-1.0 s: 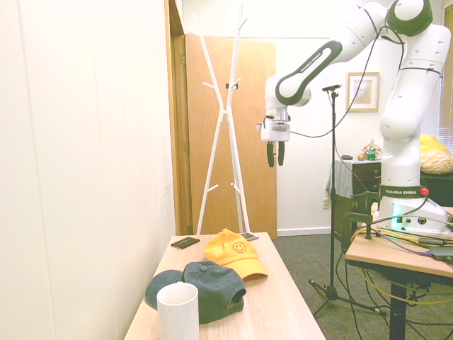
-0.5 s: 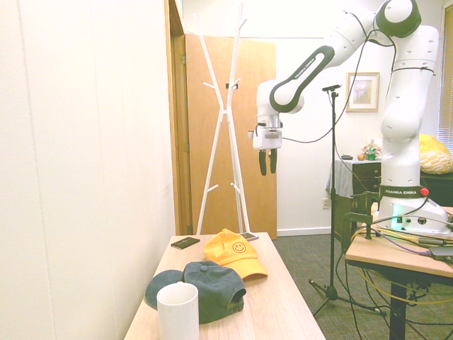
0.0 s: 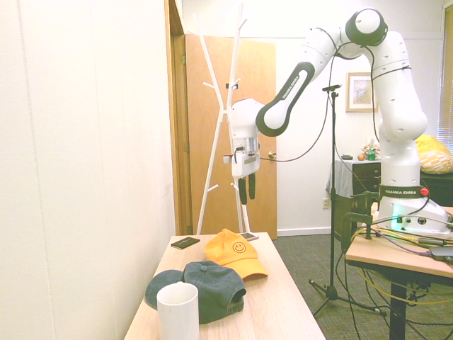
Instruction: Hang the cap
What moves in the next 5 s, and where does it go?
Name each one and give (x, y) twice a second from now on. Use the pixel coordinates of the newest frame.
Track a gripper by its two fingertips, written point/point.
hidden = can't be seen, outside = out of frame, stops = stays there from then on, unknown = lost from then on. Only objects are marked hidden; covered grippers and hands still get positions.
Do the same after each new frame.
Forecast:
yellow smiley face cap: (234, 255) (234, 255) (234, 255) (235, 255) (236, 254) (235, 237) (232, 194) (229, 152) (235, 101) (236, 79) (233, 95)
robot gripper with black fingers: (244, 204)/(252, 198) (225, 228)/(234, 220) (219, 233)/(227, 226) (219, 234)/(225, 228) (223, 235)/(226, 232) (224, 217)/(226, 215) (224, 172)/(226, 171) (224, 127)/(226, 126) (231, 78)/(233, 77) (233, 57)/(235, 56) (228, 73)/(230, 73)

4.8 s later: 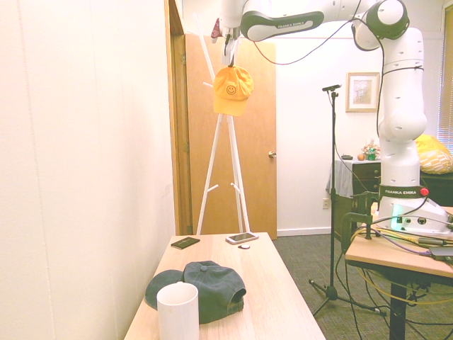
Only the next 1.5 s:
yellow smiley face cap: (233, 90) (232, 103) (234, 107) (236, 110)
robot gripper with black fingers: (229, 68)/(231, 67) (227, 81)/(229, 81) (225, 81)/(229, 79) (223, 81)/(229, 77)

